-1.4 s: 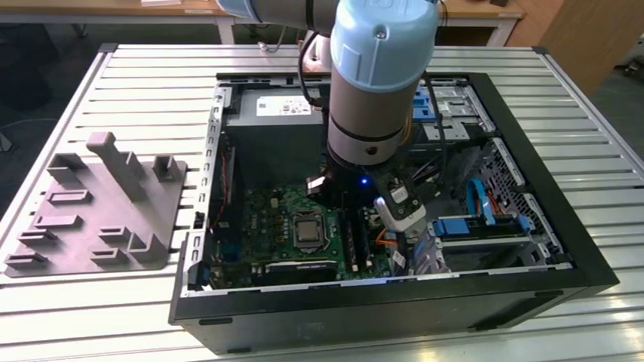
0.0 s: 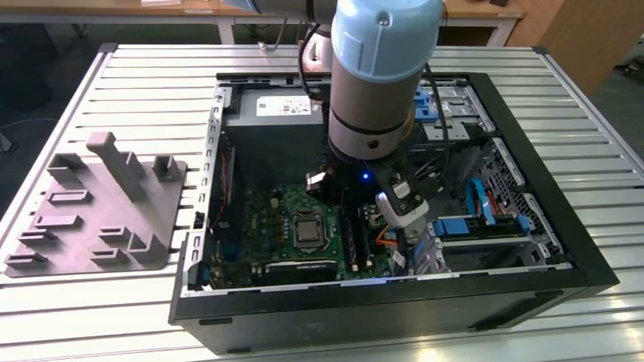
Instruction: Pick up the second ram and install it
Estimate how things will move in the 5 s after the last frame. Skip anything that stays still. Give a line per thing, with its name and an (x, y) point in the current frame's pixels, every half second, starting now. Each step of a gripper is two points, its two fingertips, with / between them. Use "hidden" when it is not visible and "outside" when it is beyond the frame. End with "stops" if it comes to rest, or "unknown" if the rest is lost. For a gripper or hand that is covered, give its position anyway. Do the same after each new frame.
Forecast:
gripper: (353, 216)/(347, 217) (355, 210)/(349, 210) (356, 205)/(350, 206) (356, 205)/(350, 206) (356, 205)/(350, 206) (353, 206)/(353, 206) (353, 206)/(353, 206) (353, 205)/(353, 205) (352, 203)/(352, 204) (352, 201)/(352, 201) (351, 198)/(351, 198)

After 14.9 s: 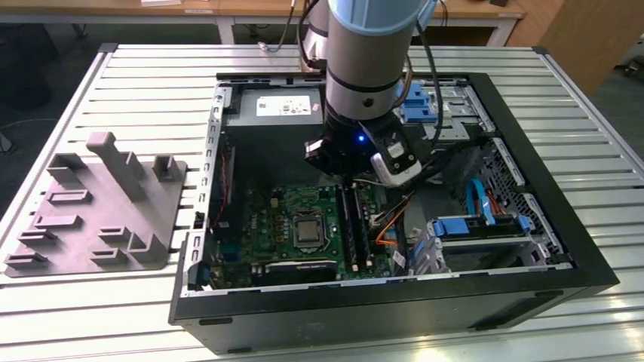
gripper: (348, 187)/(348, 187) (349, 194)/(349, 194) (350, 202)/(350, 202) (352, 211)/(352, 211) (353, 219)/(353, 219) (353, 225)/(353, 225) (354, 229)/(353, 229) (353, 233)/(353, 233) (353, 235)/(352, 235) stops

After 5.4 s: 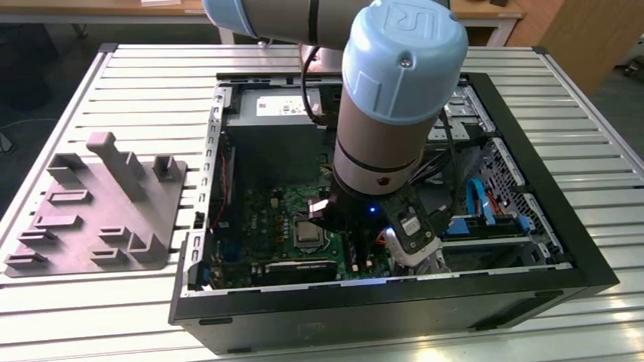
gripper: (353, 240)/(352, 240) (352, 240)/(352, 240) (352, 241)/(352, 241) (352, 241)/(352, 241) (352, 240)/(352, 240) (353, 236)/(353, 236) (354, 233)/(354, 233) (354, 232)/(354, 232) (353, 225)/(353, 225) (352, 217)/(352, 217) (351, 213)/(351, 213)

